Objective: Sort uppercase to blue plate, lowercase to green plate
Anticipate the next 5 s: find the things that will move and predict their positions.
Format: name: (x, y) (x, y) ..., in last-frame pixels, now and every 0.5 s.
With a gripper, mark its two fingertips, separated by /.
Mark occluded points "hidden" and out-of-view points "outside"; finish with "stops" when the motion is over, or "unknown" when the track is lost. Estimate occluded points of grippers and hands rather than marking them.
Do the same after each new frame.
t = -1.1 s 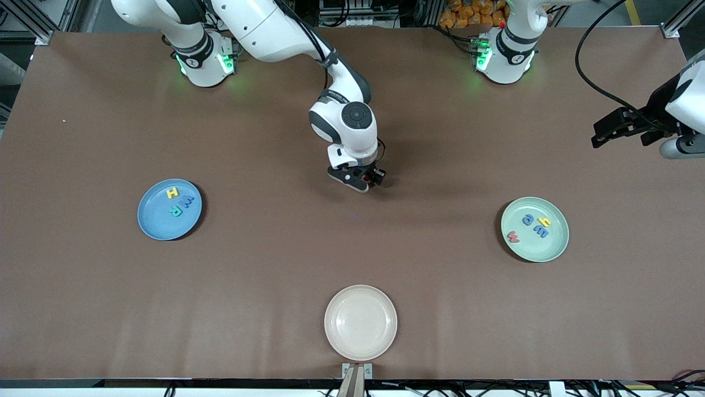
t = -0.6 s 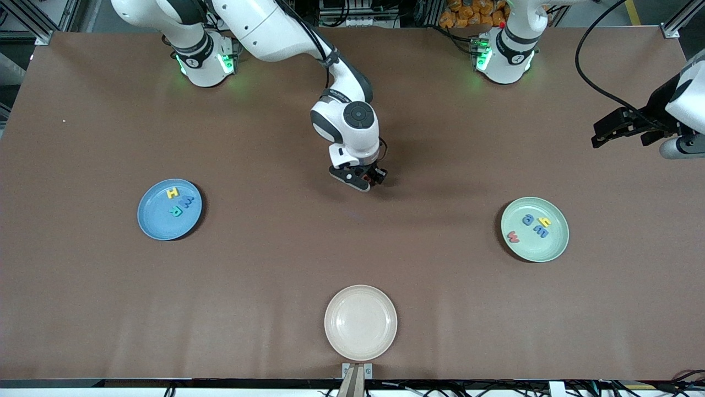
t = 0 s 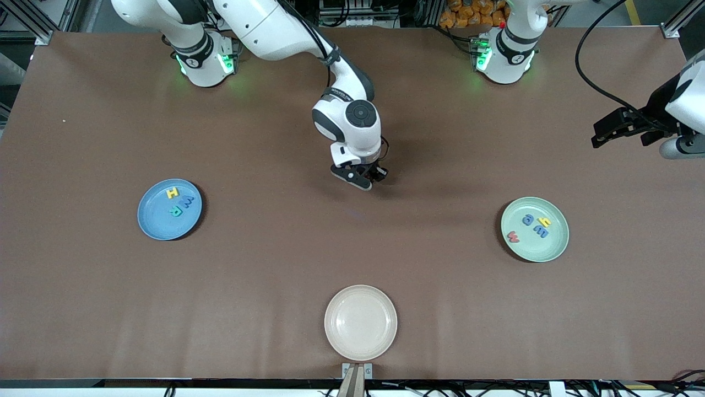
robot's right gripper: (363, 175)/(372, 180) (361, 176)/(371, 180) (339, 183)/(350, 186) (292, 204)/(303, 204) (227, 213)/(238, 210) (177, 207)/(188, 202) (146, 218)/(156, 211) (145, 214)/(159, 204) (135, 214)/(159, 204) (105, 211)/(138, 205) (74, 183)/(111, 181)

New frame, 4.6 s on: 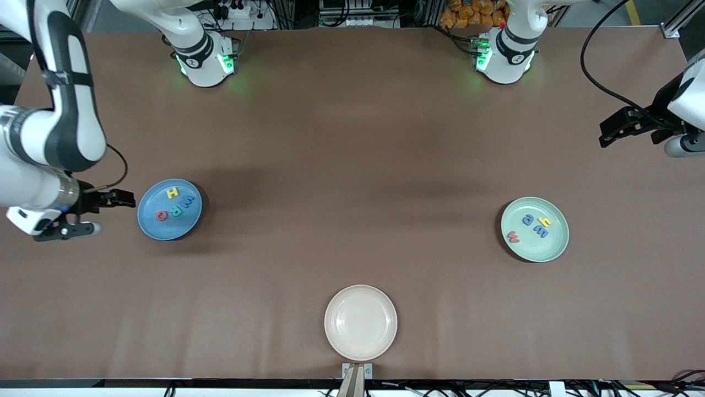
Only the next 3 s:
robot's left gripper: (603, 144)/(650, 140) (600, 139)/(650, 131) (606, 131)/(657, 130) (603, 131)/(654, 131) (607, 129)/(659, 129) (600, 129)/(650, 130) (598, 129)/(647, 129)
robot's right gripper: (99, 209)/(132, 204) (68, 174)/(107, 173) (13, 148)/(60, 148) (9, 153)/(56, 154) (15, 159)/(61, 160) stops

